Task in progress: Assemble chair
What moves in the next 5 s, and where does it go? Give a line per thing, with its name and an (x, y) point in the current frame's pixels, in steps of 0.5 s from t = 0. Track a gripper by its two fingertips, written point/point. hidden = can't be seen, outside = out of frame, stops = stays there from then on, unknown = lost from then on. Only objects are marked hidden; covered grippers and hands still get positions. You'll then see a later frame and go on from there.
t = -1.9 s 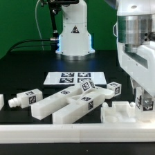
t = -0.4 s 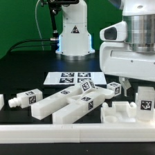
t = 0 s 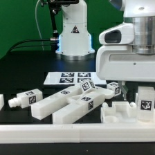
gripper: (132, 100)/outside (140, 100)/outside (142, 99)/(154, 103) (147, 98)/(154, 103) (149, 98)/(152, 104) (145, 95)/outside (137, 97)/outside (133, 100)/outside (141, 101)/outside (142, 100)/(154, 104) (145, 100)/(152, 105)

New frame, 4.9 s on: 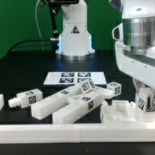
gripper: (144, 100)/(153, 105) (150, 99)/(154, 105) (145, 97)/outside (137, 99)/outside (132, 101)/outside (134, 102)/outside (140, 102)/(153, 105) (141, 101)/(151, 105) (144, 100)/(150, 106) (147, 100)/(149, 106) (149, 100)/(149, 106)

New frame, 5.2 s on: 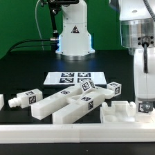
white chair leg: (144, 107) (144, 107) (144, 107) (144, 106) (141, 106) (140, 106) (142, 105) (142, 104) (138, 105) (136, 105) (136, 105)
white chair seat: (126, 116) (126, 116) (126, 116) (126, 116) (124, 116) (124, 116) (125, 115) (125, 113) (121, 112) (119, 113) (119, 113)
gripper: (148, 99)/(149, 108) (138, 98)/(154, 110) (133, 100)/outside (128, 102)/outside (133, 103)/(152, 106) (137, 103)/(148, 106) (140, 102)/(147, 107) (144, 102)/(146, 107) (145, 102)/(144, 108) (145, 99)/(144, 112) (141, 100)/(144, 113)

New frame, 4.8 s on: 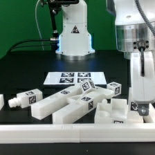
gripper: (143, 99)/(144, 113) (141, 100)/(145, 113) (133, 95)/(139, 108) (118, 86)/(123, 96) (100, 84)/(111, 92) (82, 85)/(104, 89) (63, 87)/(89, 88) (59, 89)/(88, 88) (43, 94)/(72, 90) (36, 95)/(63, 89) (30, 96)/(52, 88)

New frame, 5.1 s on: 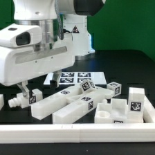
gripper: (30, 97)/(51, 88) (22, 97)/(37, 88) (20, 98)/(28, 87) (25, 100)/(25, 88) (25, 100)/(26, 91) (25, 98)/(25, 93) (22, 97)/(26, 92) (21, 95)/(29, 92) (21, 95)/(31, 93) (22, 95)/(33, 94) (22, 93)/(32, 94)

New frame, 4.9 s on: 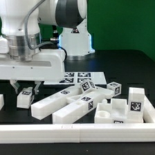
white chair leg: (25, 98) (25, 97) (28, 94) (29, 93) (29, 93) (30, 93) (30, 93) (30, 93) (30, 93) (32, 91) (37, 81)
gripper: (22, 94)/(32, 94) (22, 93)/(32, 93) (24, 90)/(34, 91) (25, 89)/(35, 89) (22, 90)/(44, 90) (23, 92)/(46, 90) (24, 91)/(46, 89) (23, 91)/(44, 89) (23, 91)/(41, 90) (28, 91)/(37, 90) (30, 82)/(40, 82)

